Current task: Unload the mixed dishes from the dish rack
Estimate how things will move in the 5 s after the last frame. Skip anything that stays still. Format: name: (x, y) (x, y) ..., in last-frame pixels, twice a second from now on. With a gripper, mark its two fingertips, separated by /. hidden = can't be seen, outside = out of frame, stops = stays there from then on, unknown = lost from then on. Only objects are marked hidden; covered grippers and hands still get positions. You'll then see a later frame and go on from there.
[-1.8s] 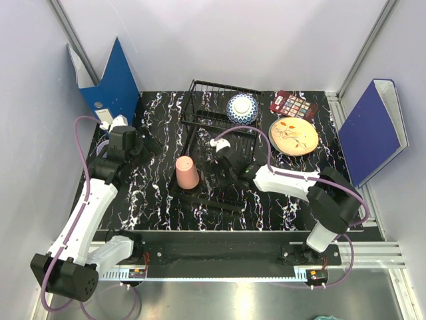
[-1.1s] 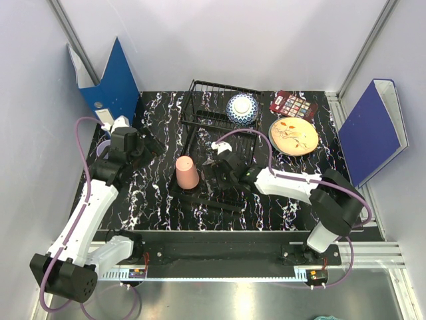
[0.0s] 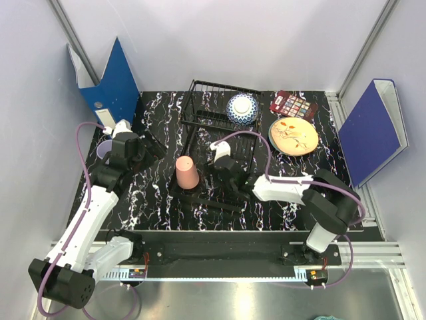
clear glass tumbler: (212, 172) (226, 151) (231, 138) (220, 138) (210, 137) (194, 139) (166, 140) (138, 142) (134, 147) (136, 152) (135, 152)
robot's left gripper: (147, 160)/(166, 148) (153, 152)/(170, 140) (186, 131)/(187, 129) (195, 135)/(192, 138) (200, 141)/(200, 141) (187, 134)/(187, 134) (143, 133)/(143, 133) (139, 137)/(139, 137) (147, 138)/(147, 138) (144, 148)/(145, 147) (133, 144)/(152, 135)
robot's right gripper: (205, 175)/(221, 169) (216, 154)/(234, 147) (220, 138)/(226, 136) (206, 136)/(209, 134) (201, 135)/(204, 134) (213, 141)/(223, 139) (233, 149)/(249, 149) (233, 156)/(250, 156) (234, 159)/(252, 159) stops

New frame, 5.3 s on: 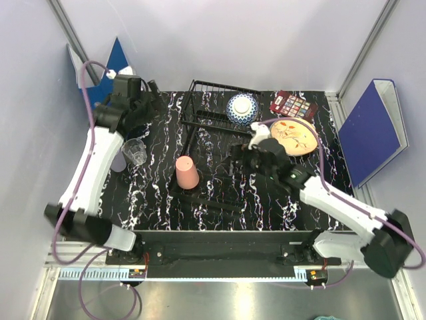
pink plastic cup: (187, 173) (187, 173) (187, 173) (189, 171) (203, 159) (239, 142) (227, 136) (212, 137) (194, 128) (153, 153) (116, 183)
robot's left gripper: (143, 119)/(165, 107) (141, 140)/(164, 130) (137, 147)/(160, 137) (137, 148)/(160, 139) (143, 148)/(165, 139) (188, 134)/(199, 131) (197, 132)/(199, 135) (203, 136)/(203, 138) (190, 128)/(190, 128) (138, 169)/(138, 169) (124, 175)/(125, 174)
robot's right gripper: (221, 163)/(241, 159) (188, 171)/(207, 160) (175, 170)/(194, 158) (183, 172)/(197, 163) (201, 152)/(218, 145) (242, 142)/(256, 142) (235, 135)/(240, 135) (222, 136)/(224, 136) (223, 133)/(233, 134) (233, 152)/(250, 154) (237, 157)/(254, 157)

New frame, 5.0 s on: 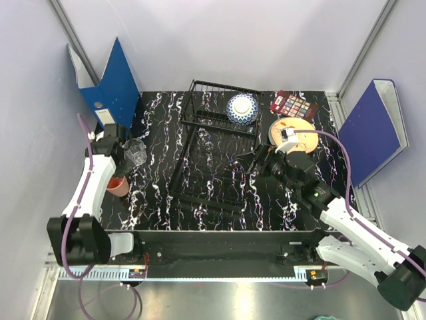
robot's left gripper: (124, 175)/(125, 175) (126, 172)/(127, 170) (114, 173)/(133, 157) (136, 159)/(158, 148) (174, 141)/(196, 135) (175, 145)/(197, 140) (178, 146)/(200, 141) (179, 149)/(201, 144) (181, 151)/(202, 145) (183, 143)/(205, 137) (207, 93)/(227, 87)
robot's right gripper: (237, 157)/(254, 157) (236, 158)/(254, 158) (234, 159)/(253, 159) (245, 147)/(266, 151) (247, 97)/(271, 100) (234, 86)/(257, 88) (231, 104)/(254, 100) (232, 104)/(255, 100) (237, 101)/(249, 99) (233, 107)/(256, 103) (250, 92)/(277, 93)

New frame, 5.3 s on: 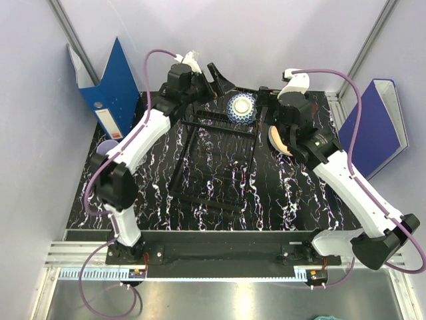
robot's left gripper: (218, 94)/(234, 86) (225, 95)/(237, 86) (226, 98)/(238, 89) (222, 106)/(233, 96) (222, 107)/(233, 97) (228, 101)/(235, 92) (224, 103)/(237, 94) (227, 104)/(240, 96) (234, 103)/(245, 95) (241, 101)/(245, 95) (244, 96)/(244, 96)
robot's right gripper: (256, 103)/(282, 105) (255, 105)/(279, 109) (256, 111)/(276, 116) (259, 108)/(263, 109) (263, 105)/(263, 105) stops

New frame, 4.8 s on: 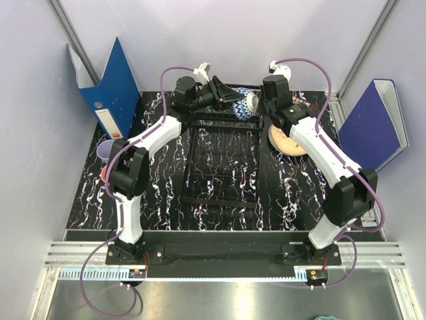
blue patterned bowl with red interior: (245, 104) (242, 99) (239, 91) (231, 99) (220, 142) (227, 158) (233, 164) (237, 164) (263, 139) (301, 102) (295, 112)
robot's left gripper: (242, 99)/(244, 96) (243, 95)/(243, 95) (239, 82)/(239, 82) (240, 88)/(240, 88) (228, 164)/(228, 164) (236, 183)/(236, 183) (239, 189)/(239, 189) (241, 189)/(241, 190) (198, 153)/(219, 174) (184, 164)/(206, 177) (187, 172)/(208, 185)
robot's right gripper: (262, 105)/(262, 105) (262, 105)/(262, 105) (254, 105)/(278, 107) (277, 80)/(304, 88) (262, 109)/(285, 113) (245, 164)/(265, 161) (243, 170)/(256, 168) (247, 170)/(247, 170) (284, 135)/(284, 135) (313, 109)/(313, 109) (307, 122)/(307, 122)

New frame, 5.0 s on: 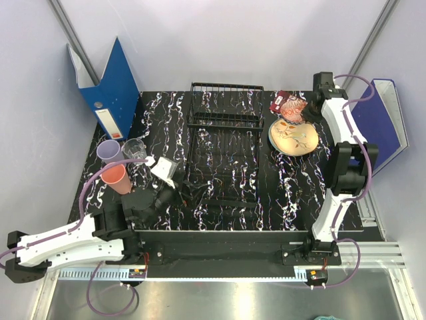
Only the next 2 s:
blue patterned bowl with red interior: (295, 111) (295, 125) (292, 129) stops
robot's left gripper: (186, 172)/(208, 184) (194, 177)/(215, 189) (197, 178)/(218, 190) (200, 181)/(221, 192) (200, 183)/(221, 191)
robot's right gripper: (306, 122)/(306, 122) (306, 134)/(306, 134) (302, 139)/(303, 139) (298, 133)/(309, 143) (280, 101)/(296, 111)

